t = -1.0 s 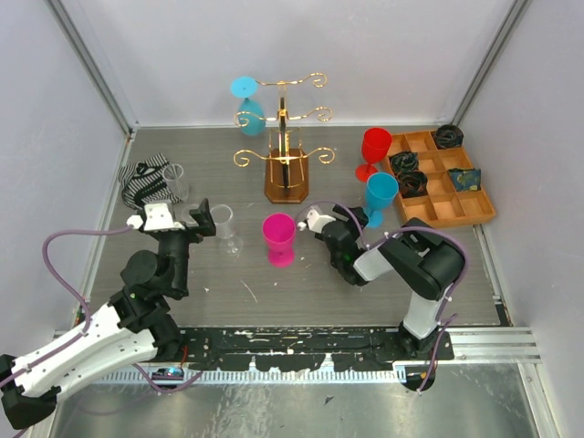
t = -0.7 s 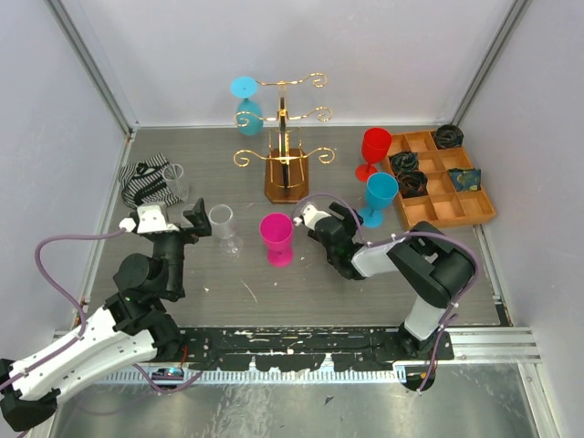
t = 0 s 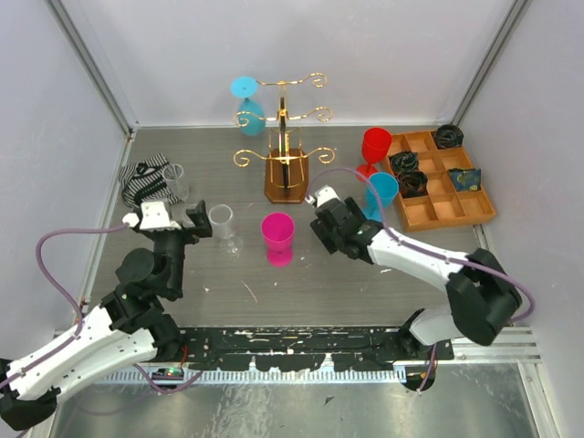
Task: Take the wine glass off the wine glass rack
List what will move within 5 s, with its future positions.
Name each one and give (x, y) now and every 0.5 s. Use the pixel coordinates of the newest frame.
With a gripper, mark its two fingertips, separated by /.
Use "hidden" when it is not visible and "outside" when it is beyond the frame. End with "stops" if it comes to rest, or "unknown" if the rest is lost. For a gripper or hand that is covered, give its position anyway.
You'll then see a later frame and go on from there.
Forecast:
light blue wine glass: (248, 108) (248, 108) (248, 108) (249, 108) (247, 105) (238, 99) (239, 98) (253, 101) (249, 102) (222, 93) (235, 114)
robot's left gripper: (164, 203)/(202, 200) (179, 123)/(208, 114) (221, 100)/(231, 86) (234, 94)/(237, 86) (238, 88)/(238, 88) (233, 85)/(233, 85) (226, 68)/(226, 68) (247, 85)/(247, 85) (241, 89)/(241, 89) (210, 78)/(210, 78) (208, 98)/(208, 98)
robot's right gripper: (334, 238)/(358, 223) (320, 219)/(352, 203) (327, 218)/(361, 203) (328, 216)/(362, 201) (330, 215)/(364, 200) (331, 214)/(365, 199) (331, 214)/(365, 199) (327, 215)/(361, 200) (326, 217)/(359, 202) (313, 209)/(346, 196) (332, 185)/(370, 181)

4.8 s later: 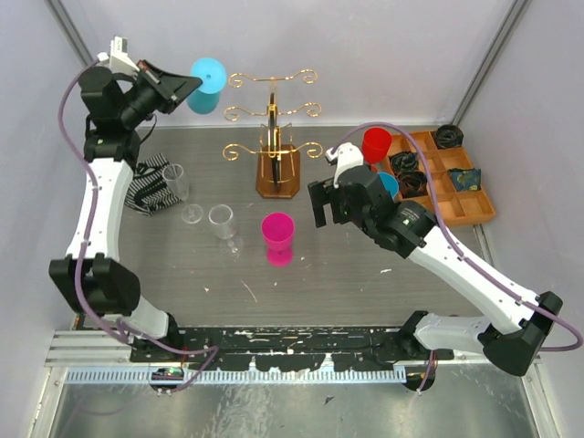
light blue wine glass: (206, 87) (272, 148) (324, 198) (331, 213) (333, 225) (334, 229) (335, 231) (338, 234) (345, 238) (351, 243) (354, 245)
robot's left gripper: (200, 80)/(200, 80) (279, 165)/(279, 165) (338, 239)/(338, 239) (348, 251)/(348, 251) (340, 257)/(340, 257) (338, 259)/(338, 259) (339, 259)/(339, 260) (342, 261)/(344, 266) (350, 261)/(357, 277) (355, 277)/(361, 301) (355, 301)/(360, 331)
robot's right gripper: (315, 207)/(349, 195) (386, 124)/(428, 138) (428, 88)/(470, 110) (440, 85)/(484, 108) (443, 91)/(487, 114) (441, 95)/(485, 117) (446, 95)/(491, 117) (449, 95)/(493, 118) (449, 96)/(493, 118) (442, 93)/(486, 116) (431, 94)/(471, 114)

